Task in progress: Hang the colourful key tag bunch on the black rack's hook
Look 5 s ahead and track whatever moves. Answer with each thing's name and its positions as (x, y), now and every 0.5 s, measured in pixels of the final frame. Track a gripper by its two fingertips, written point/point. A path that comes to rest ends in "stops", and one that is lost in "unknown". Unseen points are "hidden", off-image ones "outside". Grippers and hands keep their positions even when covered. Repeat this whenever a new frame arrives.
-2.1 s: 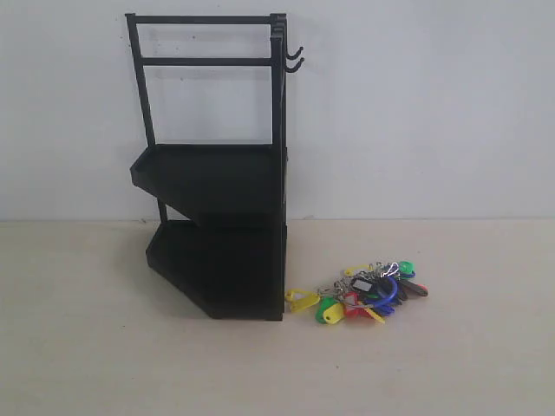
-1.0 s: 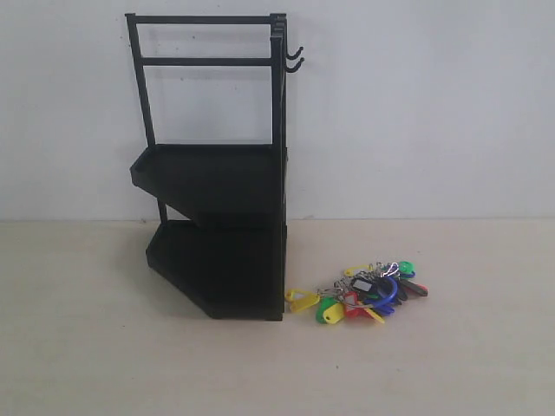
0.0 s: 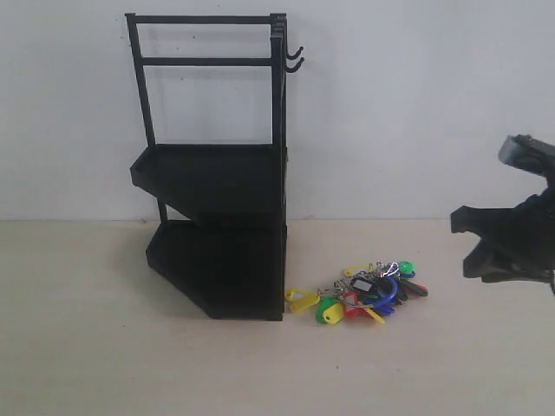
colourful key tag bunch: (361, 293) (361, 293) (361, 293) (361, 293) (362, 292) (369, 282) (402, 235) (410, 194) (357, 148) (346, 113) (331, 97)
robot's right gripper: (469, 270)/(483, 274) (377, 277)/(405, 292) (371, 288)/(397, 305) (369, 287)/(395, 304) (375, 302)/(378, 303) (388, 245)/(390, 246) (428, 189)/(431, 189) (422, 153)/(424, 152) (383, 121)/(386, 121) (382, 63)/(384, 63) (336, 47)/(339, 47)

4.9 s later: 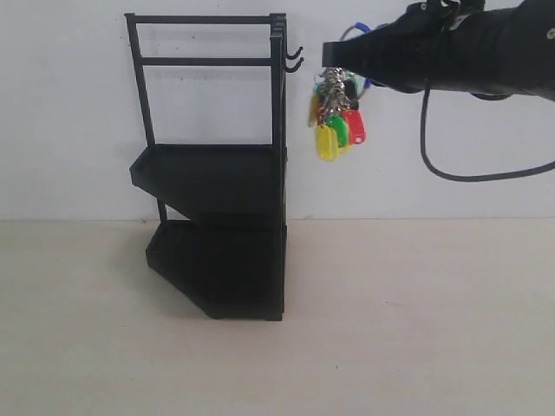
colourful key tag bunch: (338, 100) (304, 87) (297, 108) (289, 124) (282, 139) (280, 144) (288, 147) stops
robot's right gripper: (355, 56)/(357, 56) (318, 46)/(321, 46) (301, 68)/(303, 68) (298, 83)/(300, 83) (269, 83)/(328, 62) (274, 79)/(323, 63) (272, 92)/(321, 75) (277, 103)/(327, 85) (364, 200)/(417, 182) (416, 319)/(464, 308) (429, 364)/(430, 364)

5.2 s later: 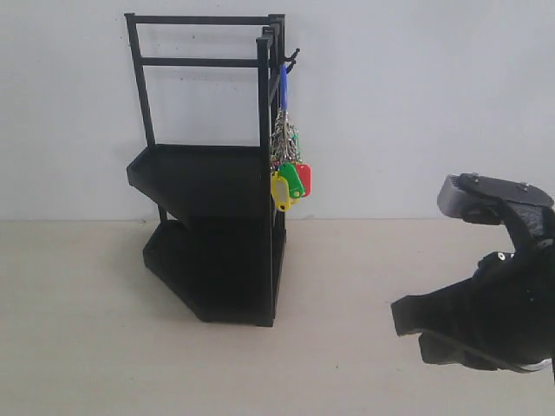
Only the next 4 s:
robot's right gripper: (424, 353)/(426, 353) (469, 388)/(470, 389) outside outside outside outside stops

